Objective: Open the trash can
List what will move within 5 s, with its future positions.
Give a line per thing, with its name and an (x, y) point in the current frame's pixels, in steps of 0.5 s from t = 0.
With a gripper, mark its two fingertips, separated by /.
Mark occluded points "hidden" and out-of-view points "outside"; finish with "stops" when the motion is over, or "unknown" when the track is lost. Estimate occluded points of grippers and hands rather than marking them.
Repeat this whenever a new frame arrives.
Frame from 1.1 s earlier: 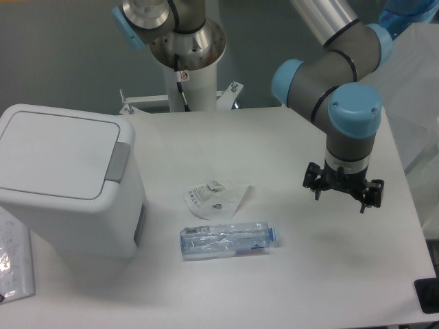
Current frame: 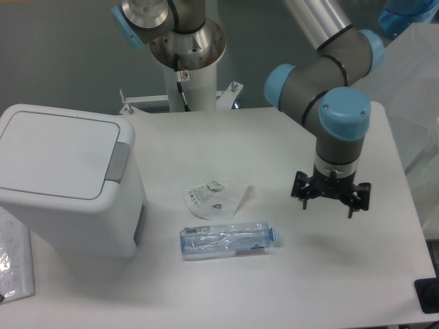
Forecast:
gripper: (350, 214)/(308, 209) (326, 228)/(282, 225) (308, 222)/(258, 220) (240, 189)/(185, 176) (177, 177)/(127, 160) (169, 186)/(120, 168) (166, 192)/(118, 173) (167, 194)/(119, 175) (167, 194)/(119, 176) (180, 191)/(129, 172) (297, 199)/(249, 187)

